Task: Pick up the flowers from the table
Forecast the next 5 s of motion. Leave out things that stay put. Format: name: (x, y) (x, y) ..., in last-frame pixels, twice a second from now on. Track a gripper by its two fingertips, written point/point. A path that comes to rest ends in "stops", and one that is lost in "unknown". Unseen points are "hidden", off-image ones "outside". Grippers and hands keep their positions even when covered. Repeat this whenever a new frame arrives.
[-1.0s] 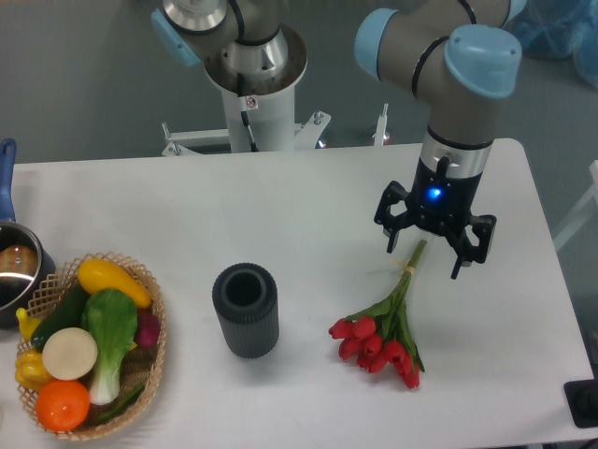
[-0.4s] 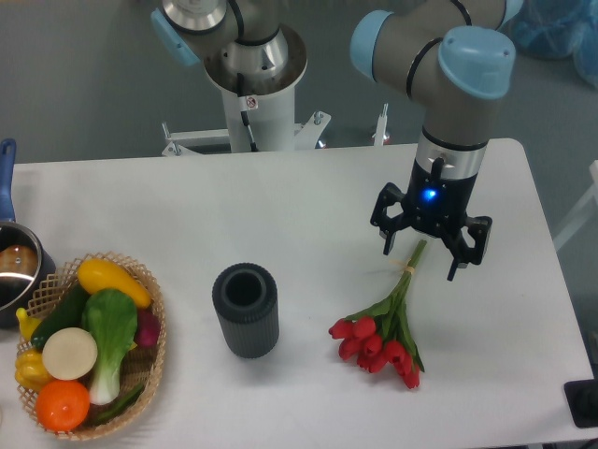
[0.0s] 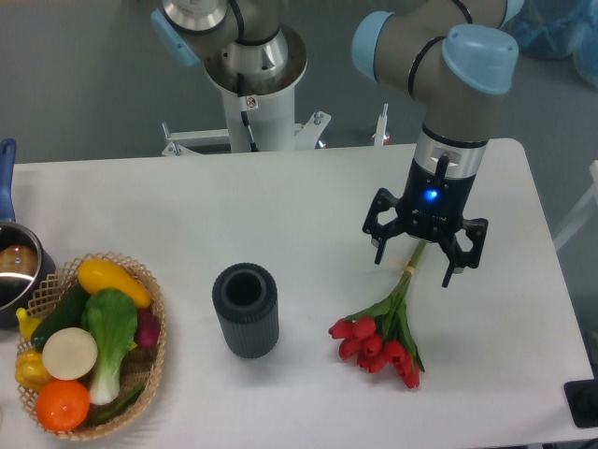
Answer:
gripper: (440, 282)/(379, 261) (443, 292)/(382, 274) (440, 293)/(385, 273) (441, 279)/(391, 257) (447, 270)/(399, 251) (432, 274)/(387, 254) (425, 280)/(381, 260) (427, 285)/(380, 264) (399, 289)/(352, 265) (376, 289)/(332, 264) (353, 291)/(311, 263)

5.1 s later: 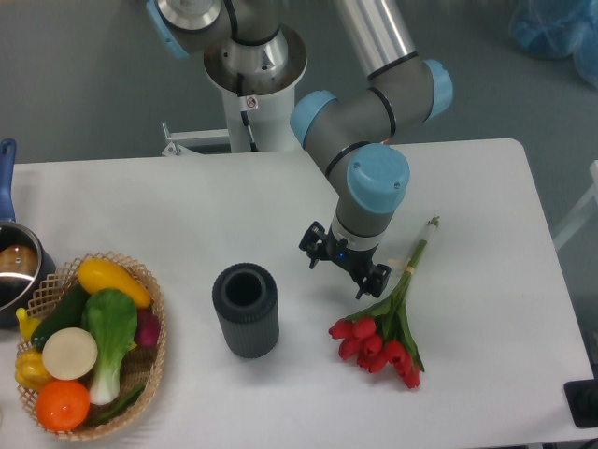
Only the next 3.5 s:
gripper: (354, 293)/(312, 265) (364, 296)/(322, 269) (420, 275)/(376, 248) (427, 291)/(381, 267) (417, 299)/(376, 271) (415, 303)/(378, 274) (404, 298)/(389, 286) (406, 299)/(394, 290)

